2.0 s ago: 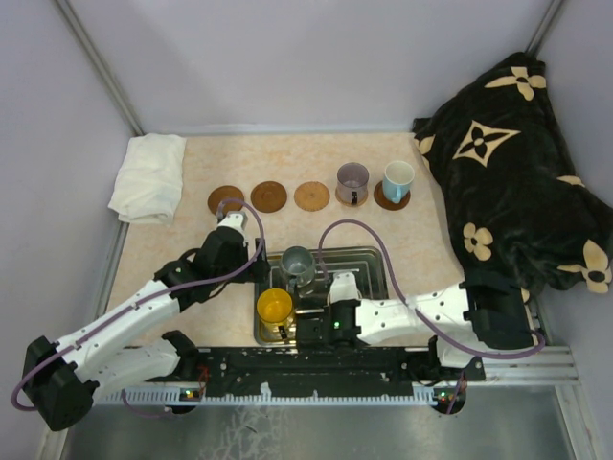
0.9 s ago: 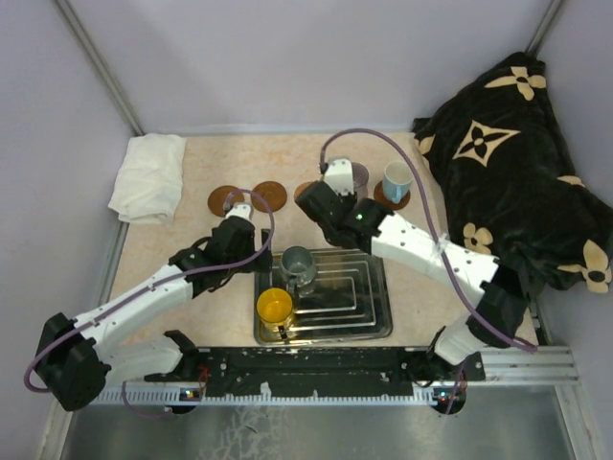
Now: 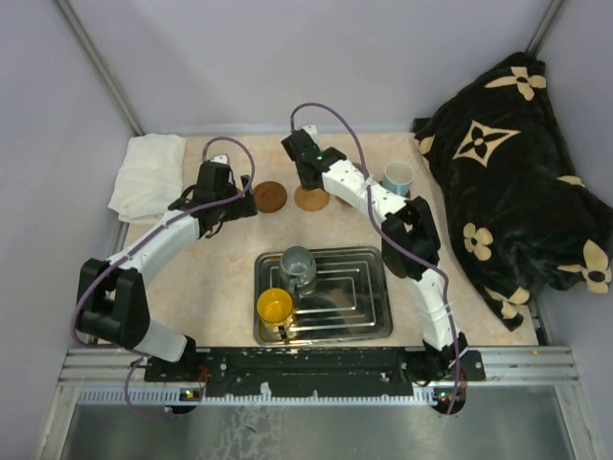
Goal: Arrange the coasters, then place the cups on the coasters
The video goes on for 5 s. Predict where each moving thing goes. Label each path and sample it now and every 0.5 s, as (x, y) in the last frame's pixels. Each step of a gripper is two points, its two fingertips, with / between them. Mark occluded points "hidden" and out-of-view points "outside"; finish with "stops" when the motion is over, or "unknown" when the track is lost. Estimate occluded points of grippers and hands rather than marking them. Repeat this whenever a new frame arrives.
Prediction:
robot's right gripper: (314, 183)/(317, 182) (313, 192)/(316, 191) (315, 196)/(318, 196) (314, 194)/(317, 194) (309, 195)/(312, 194) (311, 196)/(314, 196) (312, 200)/(315, 199) stops

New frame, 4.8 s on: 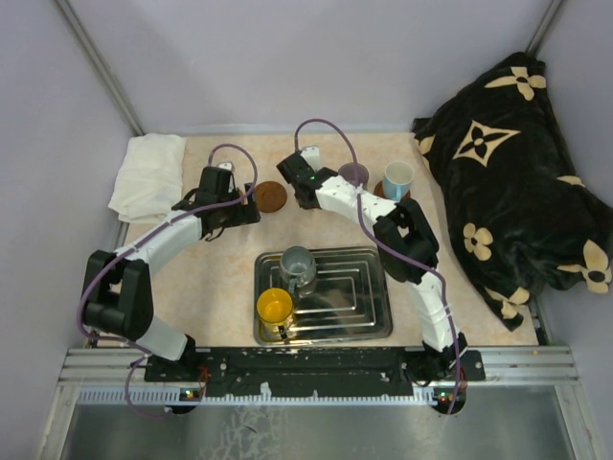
robot's left gripper: (229, 221)/(258, 216) (229, 221)/(258, 216) (229, 221)/(258, 216) (230, 222)/(259, 216) (236, 224)/(266, 221) (243, 254)/(274, 253) (250, 282)/(276, 282) (255, 321)/(287, 324) (257, 330)/(289, 332) (263, 330)/(294, 331) (266, 332)/(282, 332)
robot's right gripper: (314, 202)/(317, 201) (314, 202)/(317, 202) (302, 202)/(325, 200) (304, 197)/(327, 194) (321, 164)/(357, 165) (340, 204)/(365, 204) (330, 238)/(352, 236) (339, 242)/(361, 240) (345, 247)/(368, 245) (349, 250)/(373, 248) (350, 252)/(374, 250)

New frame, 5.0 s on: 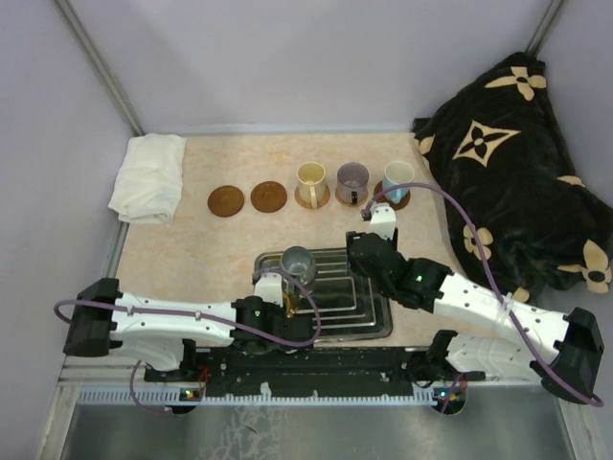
yellow glass mug: (275, 310) (275, 310) (275, 310) (275, 310) (273, 310) (270, 304) (254, 280) (235, 238) (251, 201) (258, 193) (263, 187)
robot's left gripper: (266, 333)/(280, 332) (259, 338)/(272, 337) (254, 338)/(278, 337) (262, 337)/(271, 337) (264, 336)/(269, 336) (265, 325)/(271, 325) (247, 300)/(252, 299) (228, 252)/(233, 251) (242, 210)/(247, 210) (251, 202)/(255, 202) (259, 190)/(263, 190)
robot's right gripper: (350, 252)/(374, 250) (349, 252)/(373, 250) (348, 253)/(372, 250) (348, 254)/(372, 251) (348, 254)/(372, 252) (350, 259)/(373, 256) (355, 252)/(378, 252) (353, 249)/(374, 248) (346, 236)/(365, 234) (344, 236)/(362, 234) (342, 235)/(360, 233)

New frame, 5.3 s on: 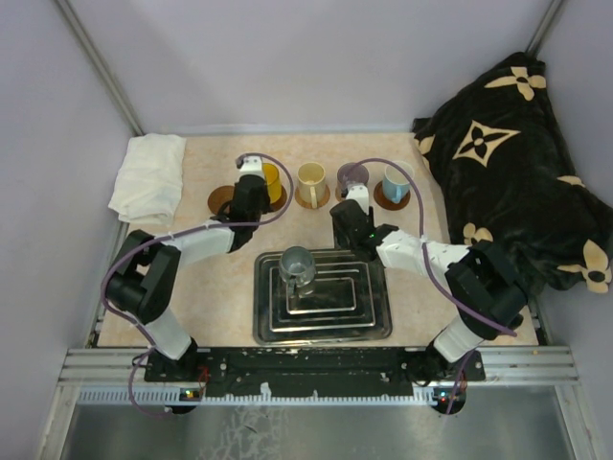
robot's left gripper: (260, 192)/(265, 192) (261, 191)/(266, 191) (261, 192)/(265, 192) (261, 194)/(266, 193) (264, 194)/(269, 193) (262, 194)/(267, 193) (263, 194)/(267, 194) (263, 196)/(270, 195) (258, 196)/(269, 193) (253, 194)/(270, 190) (241, 186)/(261, 182)
robot's right gripper: (342, 235)/(359, 233) (341, 237)/(358, 236) (340, 238)/(357, 237) (340, 239)/(357, 237) (340, 239)/(357, 237) (339, 239)/(356, 237) (339, 239)/(356, 237) (339, 239)/(356, 237) (339, 239)/(356, 237) (339, 239)/(356, 237) (345, 229)/(376, 227)

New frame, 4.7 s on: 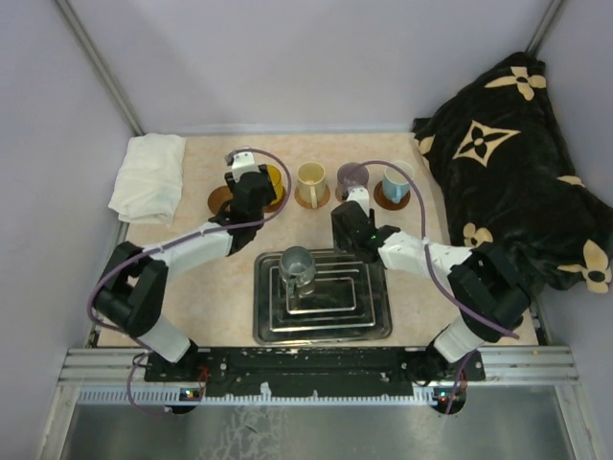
robot's left gripper: (248, 184)/(267, 179) (247, 212)/(267, 211) (264, 264)/(285, 268) (276, 280)/(296, 285) (287, 286)/(307, 291) (268, 288)/(290, 290) (259, 290)/(282, 289) (251, 296)/(274, 295) (250, 294)/(274, 293) (253, 292)/(278, 292) (266, 288)/(290, 292)
robot's right gripper: (341, 238)/(360, 236) (362, 219)/(395, 223) (387, 207)/(422, 216) (391, 212)/(427, 220) (391, 221)/(416, 226) (362, 260)/(370, 258) (338, 280)/(340, 280) (318, 282)/(319, 281) (302, 284)/(303, 284) (295, 289)/(295, 289) (325, 269)/(330, 267)

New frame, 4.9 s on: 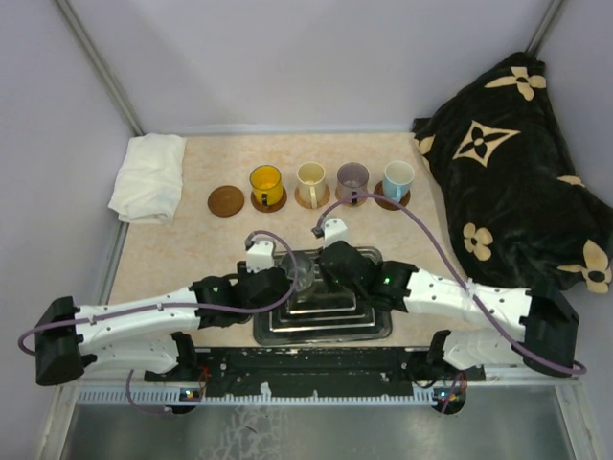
grey mug: (297, 271) (297, 271) (297, 271) hidden hidden hidden (275, 248) (237, 214) (224, 200) (224, 188) (226, 187)
robot's left gripper: (263, 288)/(287, 291) (275, 289)/(296, 294) (280, 290)/(297, 294) (278, 289)/(293, 292) (285, 286)/(290, 287) (284, 285)/(289, 286) (276, 266)/(282, 268) (235, 238)/(241, 238) (216, 220)/(222, 219) (218, 200)/(223, 199) (220, 200)/(225, 200)
robot's right gripper: (320, 271)/(322, 270) (350, 256)/(357, 254) (362, 254)/(371, 252) (362, 254)/(372, 253) (359, 256)/(372, 254) (358, 257)/(371, 255) (362, 261)/(375, 260) (365, 259)/(378, 258) (386, 243)/(400, 244) (393, 232)/(408, 234) (392, 232)/(407, 234)

